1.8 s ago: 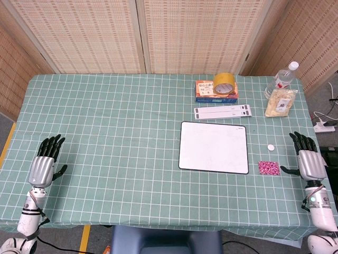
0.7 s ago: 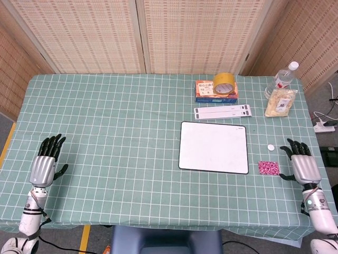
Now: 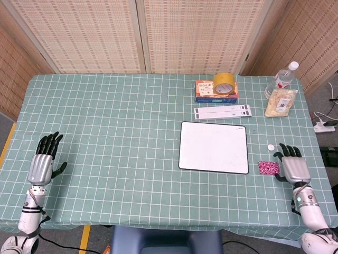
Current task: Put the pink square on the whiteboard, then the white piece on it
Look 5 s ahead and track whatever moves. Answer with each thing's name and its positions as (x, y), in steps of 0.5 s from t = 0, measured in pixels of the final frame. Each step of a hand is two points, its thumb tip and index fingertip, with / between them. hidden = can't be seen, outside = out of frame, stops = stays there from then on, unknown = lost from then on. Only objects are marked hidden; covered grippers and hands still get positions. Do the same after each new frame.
pink patterned card: (268, 168) (268, 168) (268, 168) (268, 168) (268, 168) (268, 167) (256, 154) (231, 141) (218, 146) (217, 150) (217, 150)
right hand: (275, 175)/(274, 155) (273, 176)/(271, 157) (272, 176)/(270, 158) (271, 176)/(269, 159) (270, 176)/(268, 159) (270, 174)/(268, 159) (258, 161)/(256, 146) (233, 149)/(230, 134) (222, 153)/(219, 135) (231, 155)/(228, 132) (263, 152)/(264, 135)

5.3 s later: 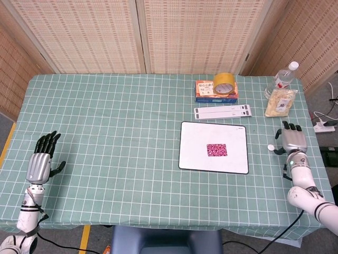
white round piece: (271, 148) (271, 148) (271, 148) (271, 148) (271, 147) (270, 146) (252, 146) (226, 148) (219, 149) stops
right hand: (275, 151)/(276, 138) (272, 151)/(274, 140) (272, 151)/(273, 141) (271, 152)/(271, 142) (269, 152)/(270, 143) (267, 150)/(268, 142) (251, 150)/(250, 142) (226, 153)/(223, 144) (219, 153)/(217, 144) (220, 155)/(215, 140) (250, 147)/(250, 129)

